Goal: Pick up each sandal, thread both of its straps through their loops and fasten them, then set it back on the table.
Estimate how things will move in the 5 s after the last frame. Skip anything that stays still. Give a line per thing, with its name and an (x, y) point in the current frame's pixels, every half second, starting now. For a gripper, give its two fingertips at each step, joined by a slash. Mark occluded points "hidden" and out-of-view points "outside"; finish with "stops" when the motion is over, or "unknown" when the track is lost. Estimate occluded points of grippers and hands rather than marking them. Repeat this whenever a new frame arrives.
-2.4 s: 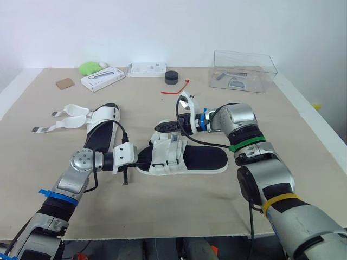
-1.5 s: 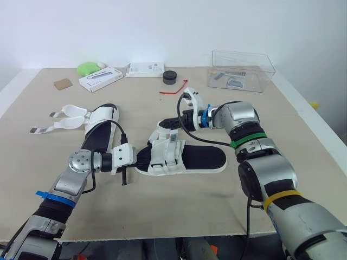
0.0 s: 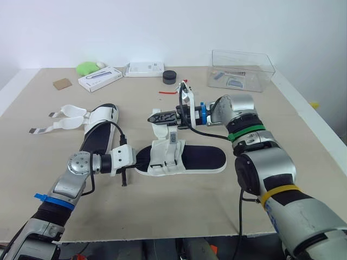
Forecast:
right gripper: (149, 119)/(147, 120) (150, 118)/(148, 120) (150, 117)/(148, 119) (149, 116)/(147, 118) (145, 118)/(143, 120) (142, 114)/(140, 115) (146, 108)/(144, 108) (150, 102)/(147, 102) (147, 124)/(146, 127) (154, 156)/(146, 148) (160, 153)/(161, 178)

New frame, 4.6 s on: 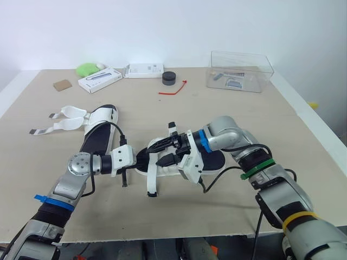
white and black sandal: (177, 158) (177, 158) (178, 158) (180, 158) (181, 157) (186, 157) stops
white and black sandal: (97, 129) (97, 129) (97, 128) (100, 128) (101, 128) (104, 127) stops
right gripper: (156, 164)/(146, 152) (162, 150)/(164, 184) (157, 181)/(144, 198) (146, 188)/(143, 191) (151, 170)/(149, 172) (160, 154)/(158, 156) (161, 152)/(159, 154) (160, 155)/(159, 157) stops

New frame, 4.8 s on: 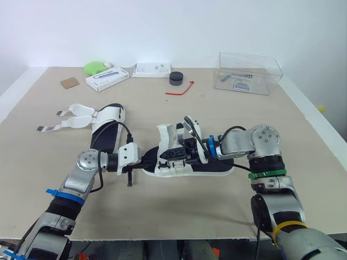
right gripper: (161, 154)/(159, 157) (162, 157)/(161, 159) (160, 162)/(159, 164) (159, 151)/(157, 153) (161, 149)/(159, 151) (161, 154)/(159, 156) (158, 154)/(157, 157) (159, 155)/(157, 158) (160, 161)/(159, 164) (168, 164)/(162, 175) (172, 165)/(163, 180)

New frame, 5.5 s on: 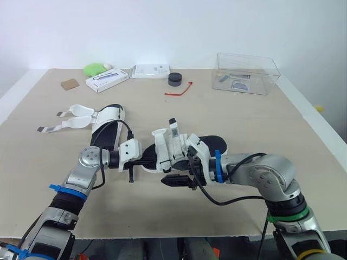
right gripper: (171, 166)/(161, 180) (168, 167)/(157, 180) (171, 168)/(159, 181) (162, 167)/(160, 170) (171, 184)/(170, 186) (175, 198)/(173, 201) (181, 192)/(172, 180) (176, 190)/(165, 174) (165, 176)/(157, 167) (155, 154)/(153, 153) (159, 140)/(158, 143)

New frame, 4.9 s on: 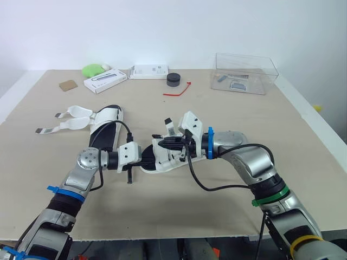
white and black sandal: (179, 149) (179, 148) (179, 148) (179, 148) (179, 148) (178, 149) (177, 152) (182, 143) (212, 120) (222, 123) (209, 124)
white and black sandal: (101, 129) (101, 129) (101, 129) (100, 129) (99, 129) (98, 129) (96, 129) stops
left gripper: (158, 161)/(158, 164) (158, 161)/(158, 164) (158, 161)/(158, 164) (157, 161)/(157, 164) (156, 160)/(156, 163) (150, 156)/(151, 169) (140, 153)/(144, 180) (141, 154)/(147, 182) (146, 148)/(152, 174) (154, 147)/(160, 174) (154, 148)/(160, 174)
right gripper: (159, 141)/(158, 144) (158, 138)/(157, 140) (152, 108)/(145, 122) (172, 111)/(165, 127) (193, 114)/(186, 131) (194, 121)/(193, 139) (177, 133)/(181, 145) (180, 129)/(181, 132) (210, 110)/(209, 113) (224, 110)/(221, 112) (214, 111)/(208, 115)

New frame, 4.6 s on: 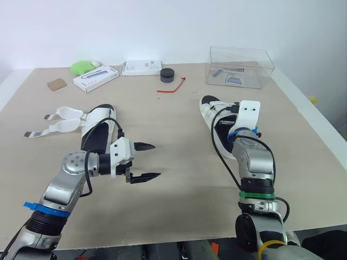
white and black sandal: (221, 125) (206, 123) (206, 123) (206, 123) (207, 123) (208, 123) (209, 123) (210, 124) (207, 123) stops
white and black sandal: (93, 129) (93, 129) (94, 129) (95, 129) (97, 129) (100, 128) (102, 128) (141, 165) (142, 173) (143, 172) (139, 170)
left gripper: (156, 147)/(161, 174) (154, 148)/(160, 174) (130, 140)/(147, 155) (106, 131)/(135, 136) (100, 127)/(127, 127) (107, 126)/(123, 127) (113, 126)/(119, 126) (145, 178)/(148, 180) (141, 184)/(143, 195) (142, 183)/(143, 196) (131, 183)/(135, 208)
right gripper: (224, 111)/(222, 113) (211, 111)/(204, 115) (193, 116)/(190, 128) (175, 120)/(175, 141) (168, 122)/(169, 146) (168, 122)/(168, 146) (168, 121)/(168, 146) (171, 122)/(170, 147) (171, 125)/(171, 150) (170, 126)/(170, 151) (176, 149)/(177, 163)

